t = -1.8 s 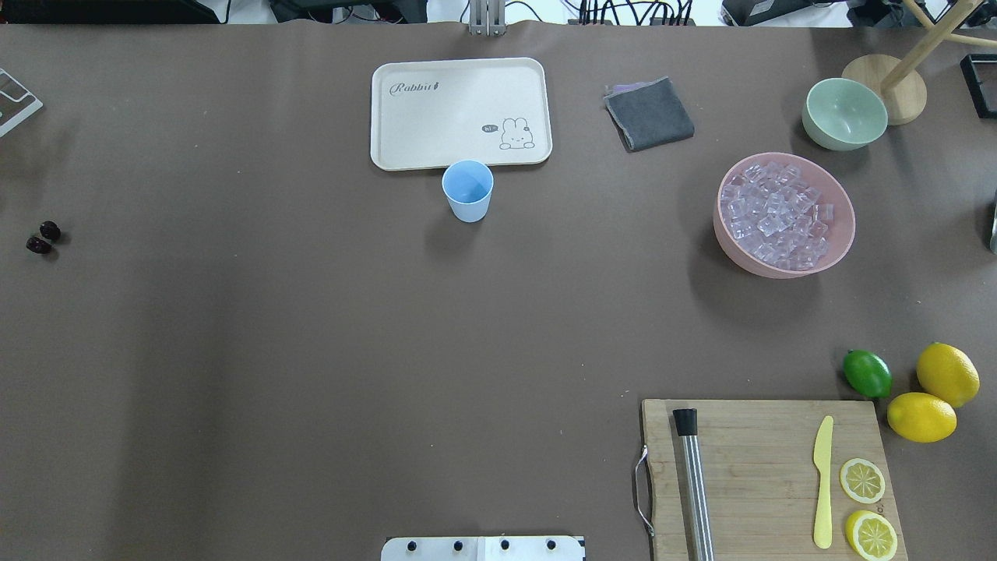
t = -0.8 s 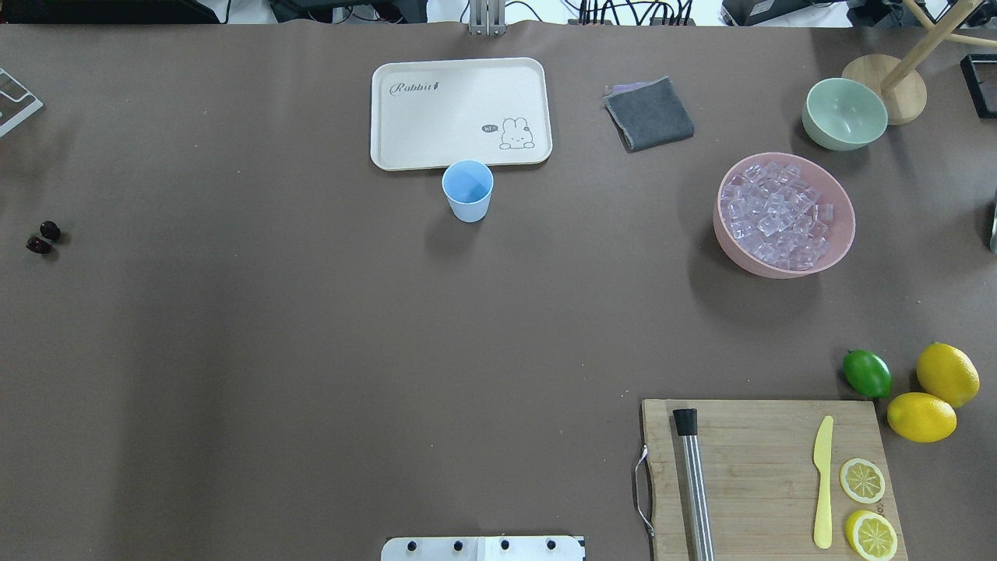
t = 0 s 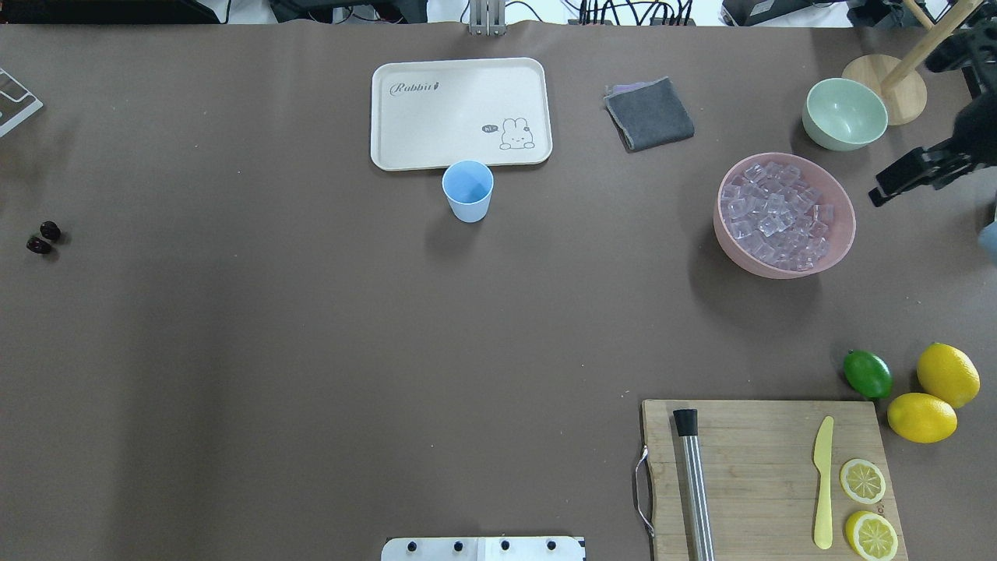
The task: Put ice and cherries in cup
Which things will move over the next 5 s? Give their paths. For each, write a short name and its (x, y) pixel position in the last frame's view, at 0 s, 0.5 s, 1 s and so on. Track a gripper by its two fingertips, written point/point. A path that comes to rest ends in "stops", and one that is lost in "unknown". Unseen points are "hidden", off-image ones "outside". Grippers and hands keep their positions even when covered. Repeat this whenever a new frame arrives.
robot's right gripper: (875, 201)/(931, 185) (794, 224)/(839, 201) (773, 225)/(813, 202) (771, 224)/(795, 209) (781, 213)/(788, 210) (784, 210)/(793, 205) (768, 225)/(801, 206) (759, 229)/(790, 215) (765, 231)/(796, 217) (765, 230)/(791, 218) (766, 222)/(788, 212)

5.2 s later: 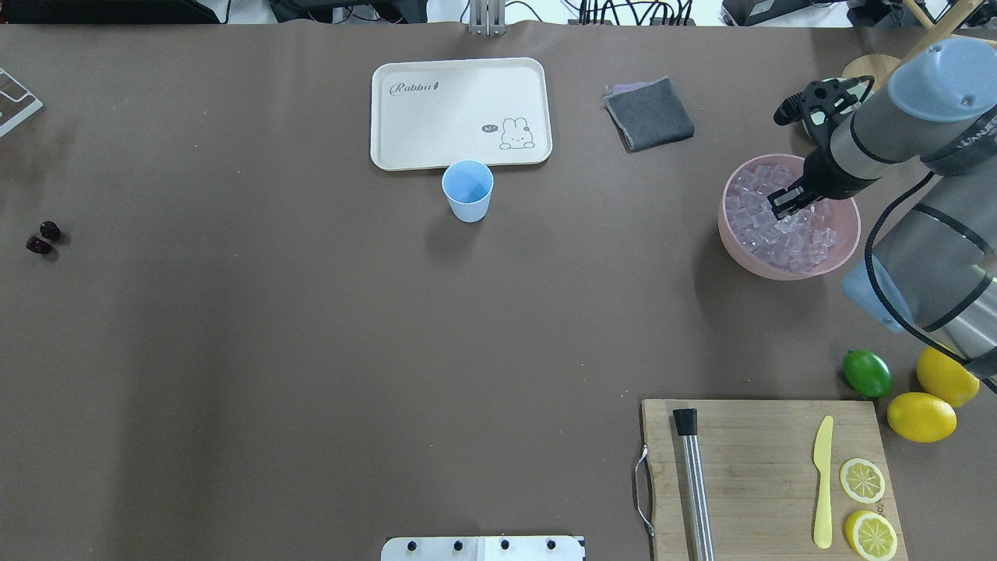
clear ice cube: (782, 214) (778, 222) (773, 227) (767, 232) (769, 231) (768, 227) (759, 199) (664, 175) (510, 166) (467, 175) (468, 188)
robot's right gripper: (775, 214)/(787, 209) (776, 219)/(791, 213) (764, 233)/(801, 216) (763, 239)/(800, 222) (763, 238)/(794, 224) (768, 233)/(781, 227) (774, 211)/(787, 206) (665, 176)/(679, 173) (489, 168)/(505, 167) (455, 170)/(470, 169) (457, 181)/(490, 180)

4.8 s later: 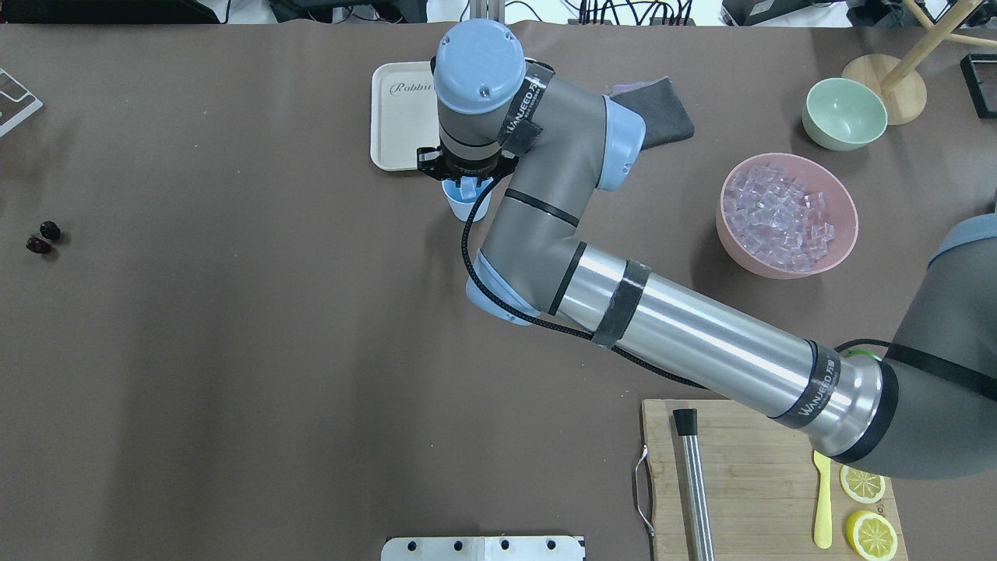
clear ice cube: (754, 210) (754, 210) (754, 210) (754, 210) (754, 210) (755, 213) (755, 215) (760, 209) (767, 199) (766, 183) (602, 173)
robot's right gripper: (460, 178)/(477, 178) (463, 175)/(506, 174) (617, 162)/(660, 156) (750, 179)/(792, 170) (753, 201)/(797, 190) (752, 212)/(806, 197) (746, 216)/(798, 201) (742, 213)/(786, 200) (754, 199)/(784, 191) (744, 180)/(777, 172) (571, 175)/(606, 174)

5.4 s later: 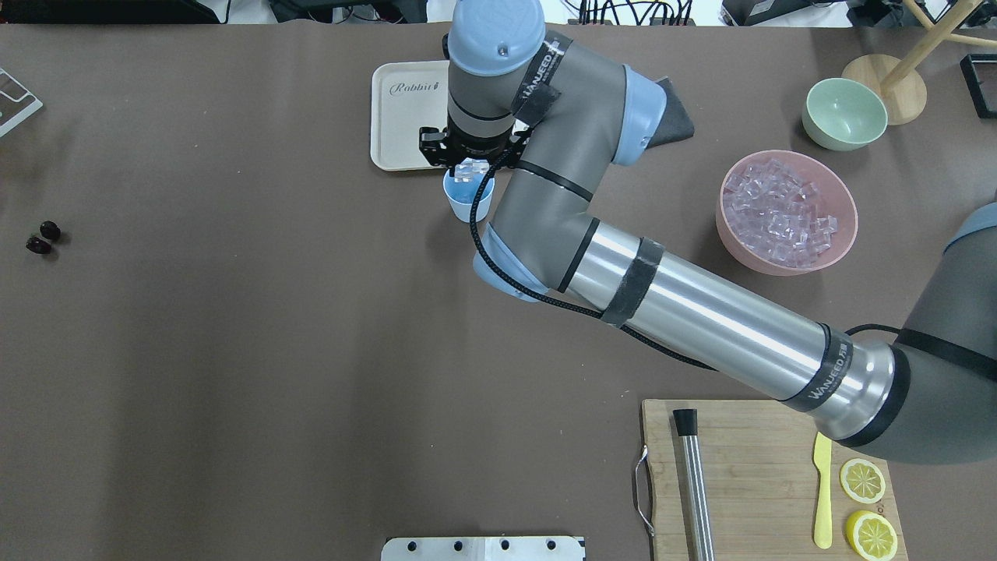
clear ice cube: (469, 168) (455, 175) (462, 175) (466, 177) (465, 183) (464, 195) stops
robot's left gripper: outside outside outside outside outside outside outside outside outside/(16, 222) (19, 200)/(56, 224) (25, 213)/(57, 233)
robot's right gripper: (454, 169)/(487, 170) (441, 172)/(473, 174) (449, 172)/(481, 173) (454, 174)/(486, 175) (444, 172)/(493, 173) (460, 164)/(520, 165) (637, 150)/(696, 146) (876, 152)/(928, 138) outside outside outside

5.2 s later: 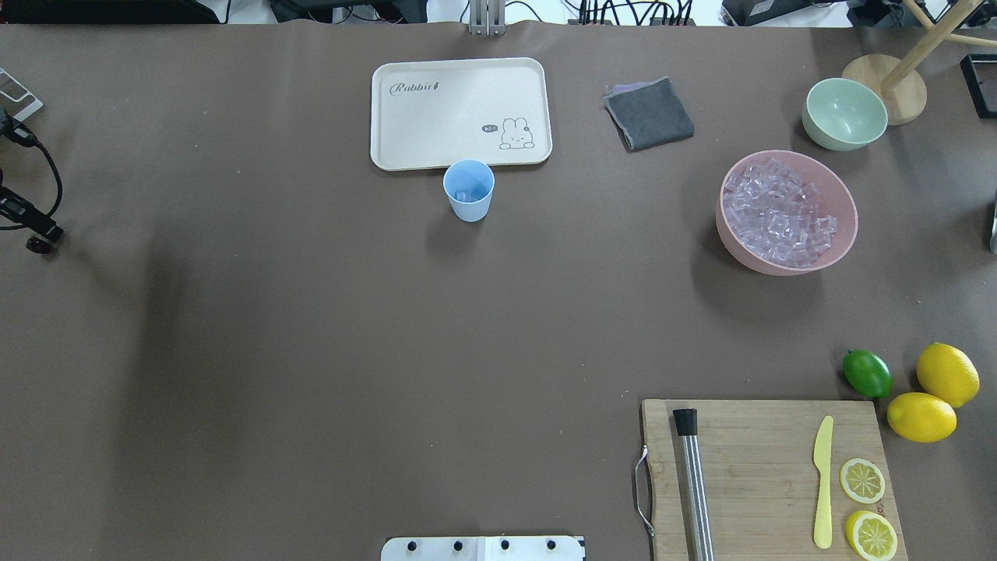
pair of dark cherries: (44, 237) (44, 237) (55, 228) (82, 202) (124, 155) (236, 135) (355, 143) (442, 153) (452, 158) (465, 179) (469, 187)
robot's left gripper: (27, 216)/(58, 235) (40, 225)/(52, 232) (47, 219)/(57, 225) (70, 191)/(81, 196) (105, 138)/(119, 142) (229, 117)/(245, 117) (370, 129)/(386, 126) (432, 142)/(447, 137) (443, 149)/(457, 143) (436, 156)/(474, 141) (370, 154)/(429, 136)

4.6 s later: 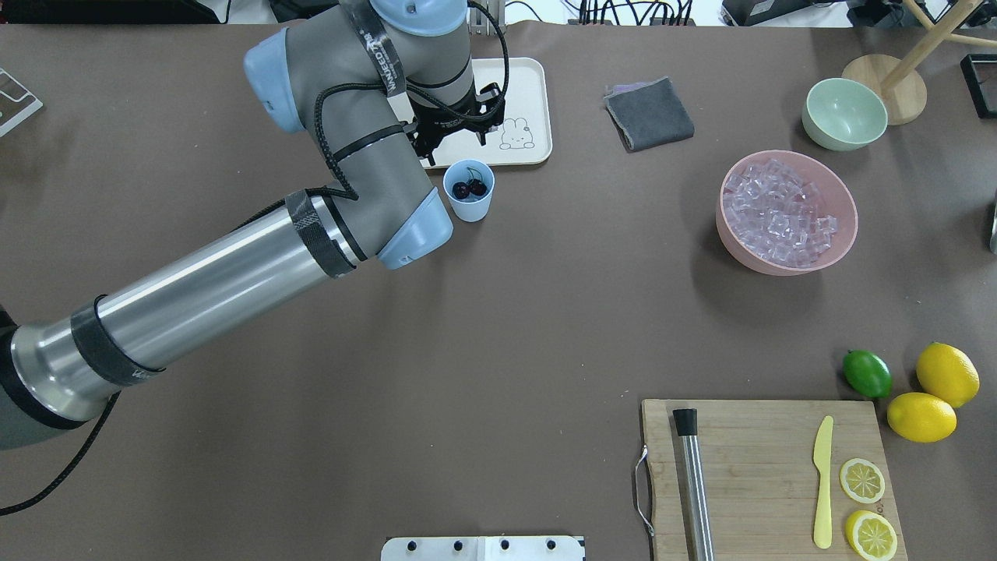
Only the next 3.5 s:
robot's left gripper: (430, 157)/(479, 137) (325, 156)/(385, 139) (74, 159)/(140, 152) outside outside outside outside outside

